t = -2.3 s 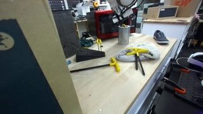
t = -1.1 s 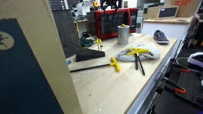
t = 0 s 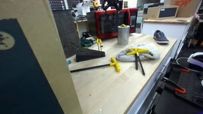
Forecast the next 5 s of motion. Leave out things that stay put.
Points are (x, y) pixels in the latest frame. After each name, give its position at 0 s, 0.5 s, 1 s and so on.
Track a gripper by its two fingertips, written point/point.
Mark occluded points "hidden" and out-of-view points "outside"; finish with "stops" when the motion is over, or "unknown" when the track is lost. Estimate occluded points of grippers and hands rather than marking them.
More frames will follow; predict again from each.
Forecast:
small yellow T-handle hex key: (123, 30) (123, 30) (123, 30) (123, 30) (123, 30) (123, 29) (122, 26) (121, 23) (120, 19) (114, 15) (109, 16)
gripper: (116, 17)/(105, 16) (119, 17)/(109, 17) (126, 19)/(116, 19) (129, 22)/(119, 22) (128, 23)/(119, 24) (128, 25)/(119, 25) (125, 26)/(122, 27) (123, 23)/(122, 23) (120, 15)/(119, 15) (114, 9)/(112, 9) (110, 11)/(108, 11)

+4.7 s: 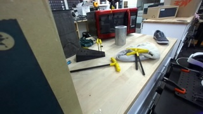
small yellow T-handle hex key: (112, 13) (108, 18) (103, 20) (98, 21) (93, 23) (93, 28) (93, 31) (93, 33) (95, 37) (96, 40) (97, 42)
gripper: (113, 9)/(111, 9) (109, 13)/(107, 13) (100, 12)/(98, 12) (95, 14)/(93, 14) (94, 18)/(92, 18) (95, 24)/(92, 23) (95, 26)/(93, 26) (94, 28)/(92, 28) (97, 33)/(95, 33) (97, 36)/(95, 36) (98, 38)/(96, 38)

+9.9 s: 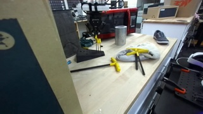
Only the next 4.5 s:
gripper: (97, 38)/(95, 38) (97, 38)/(95, 39) (97, 39)/(94, 39) (100, 38)/(90, 39) (102, 29)/(90, 29) (111, 21)/(100, 21) (124, 12)/(116, 11) (138, 0)/outside outside outside

